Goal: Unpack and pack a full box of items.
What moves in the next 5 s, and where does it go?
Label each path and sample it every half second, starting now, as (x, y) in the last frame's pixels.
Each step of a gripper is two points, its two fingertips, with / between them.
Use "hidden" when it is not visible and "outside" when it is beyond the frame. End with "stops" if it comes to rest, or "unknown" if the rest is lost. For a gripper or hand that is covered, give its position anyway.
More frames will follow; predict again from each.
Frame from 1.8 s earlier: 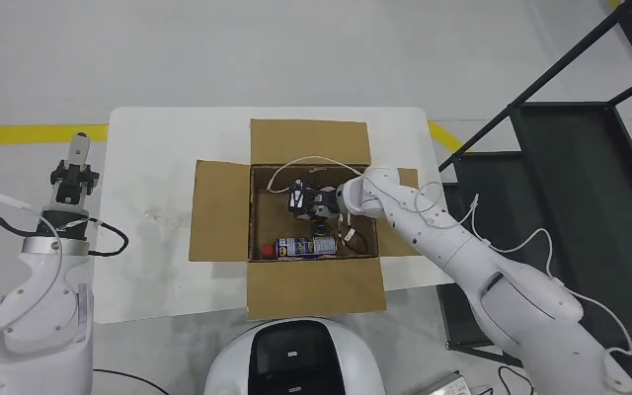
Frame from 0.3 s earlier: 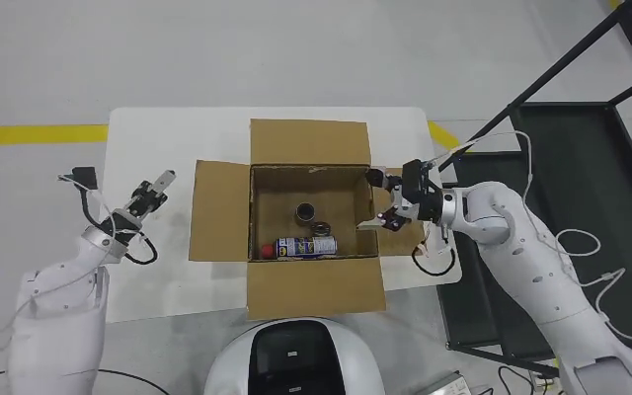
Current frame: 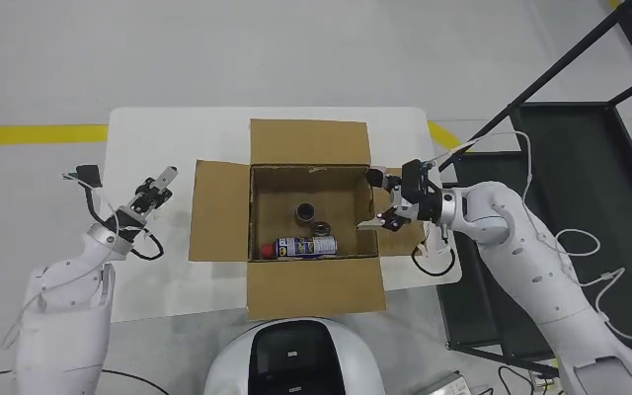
robot's left gripper: (166, 180)/(174, 170) (181, 194)/(185, 176) (209, 188)/(200, 169) (242, 184)/(233, 170) (255, 182)/(260, 171) (250, 181)/(261, 173) (257, 182)/(273, 181) (221, 168)/(226, 165) (191, 158)/(197, 150) (188, 157)/(198, 150) (204, 143)/(219, 136)
robot's right gripper: (358, 232)/(364, 173) (372, 223)/(379, 170) (440, 194)/(444, 176) (417, 203)/(419, 202) (409, 202)/(395, 194) (362, 233)/(353, 212) (342, 232)/(345, 209) (365, 229)/(360, 204) (388, 252)/(383, 236) (389, 248)/(389, 239) (385, 270)/(395, 273)

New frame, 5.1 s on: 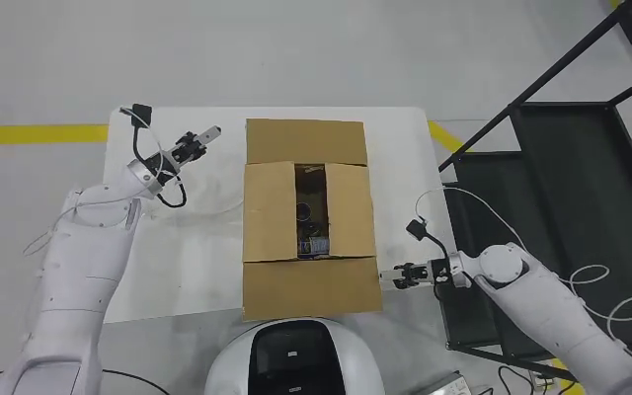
brown cardboard box: (309, 214) (309, 212) (307, 200) (307, 200) (309, 205) stops
robot's left gripper: (204, 139)/(219, 131) (208, 133)/(222, 119) (218, 138)/(233, 126) (235, 149)/(245, 133) (248, 141)/(251, 134) (257, 176)/(266, 186) (255, 180)/(266, 192) (250, 181)/(259, 194) stops
robot's right gripper: (381, 275)/(392, 277) (382, 268)/(370, 273) (374, 235)/(358, 242) (369, 223)/(360, 224) (372, 225)/(365, 225) (372, 211)/(368, 213) (357, 189)/(364, 196) (351, 185)/(360, 194) (350, 183)/(359, 194) (346, 175)/(359, 196) (338, 171)/(353, 193)

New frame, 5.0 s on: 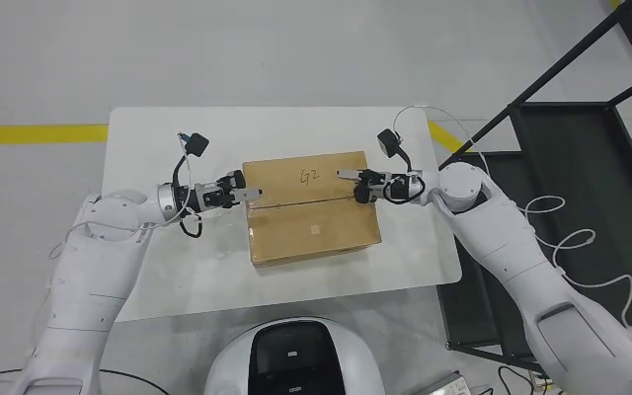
robot's left gripper: (250, 181)/(259, 194) (251, 182)/(261, 194) (246, 188)/(253, 199) (247, 184)/(255, 190) (219, 208)/(216, 208) (213, 209)/(206, 208) (221, 236)/(202, 226) (218, 240)/(188, 227) (219, 235)/(190, 220) (222, 232)/(201, 207) (221, 225)/(203, 205)

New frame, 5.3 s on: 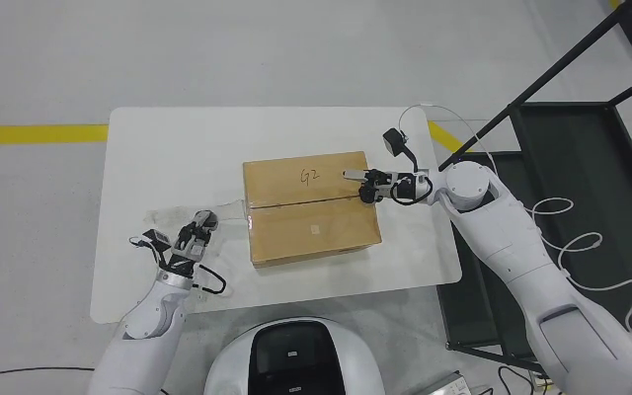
clear tape strip: (197, 214) (217, 199) (244, 200) (259, 201) (269, 202) (278, 202) (285, 203) (292, 204) (298, 204) stops
robot's left gripper: (210, 210)/(207, 207) (224, 193)/(224, 193) (272, 194)/(272, 194) (279, 201)/(289, 197) (284, 211)/(308, 210) (302, 207)/(327, 209) (302, 207)/(327, 209) (312, 200)/(341, 204) (336, 204)/(372, 210) (352, 206)/(380, 224) (357, 215)/(371, 236)
robot's right gripper: (344, 172)/(359, 192) (344, 172)/(359, 192) (344, 172)/(359, 192) (344, 171)/(359, 192) (390, 161)/(382, 184) (390, 162)/(381, 186) (392, 161)/(383, 185) (433, 151)/(416, 174) stops

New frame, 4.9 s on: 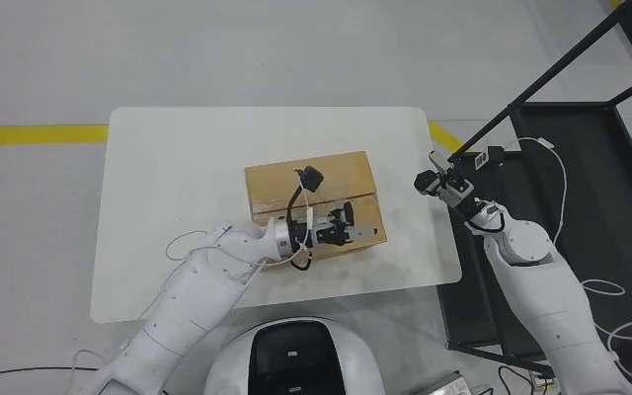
robot's left gripper: (357, 213)/(374, 233) (314, 203)/(315, 230) (233, 193)/(220, 212) (164, 202)/(140, 214) (156, 204)/(130, 216) stops
robot's right gripper: (434, 151)/(416, 174) (434, 151)/(416, 174) (434, 151)/(416, 174) (434, 151)/(416, 174) (421, 149)/(401, 173) (383, 159)/(372, 181) (349, 164)/(345, 179) (315, 169)/(322, 185) (286, 180)/(300, 190) (242, 202)/(266, 207) (241, 195)/(264, 203)

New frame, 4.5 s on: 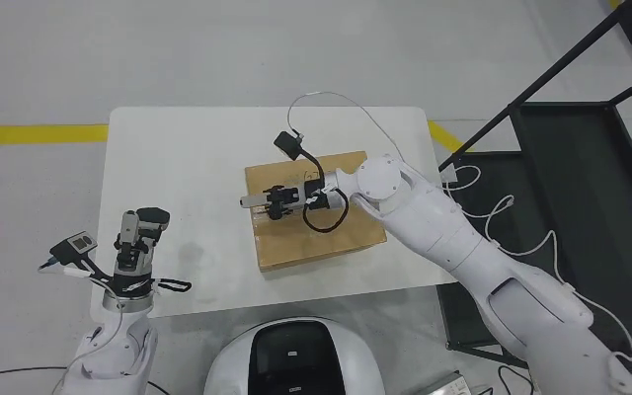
robot's right gripper: (242, 202)/(266, 207) (241, 195)/(264, 203) (232, 203)/(258, 210) (238, 201)/(264, 210) (263, 199)/(288, 210) (294, 181)/(317, 199) (318, 176)/(342, 198) (344, 167)/(368, 193) (369, 157)/(389, 186) (365, 150)/(371, 176) (313, 161)/(326, 186)

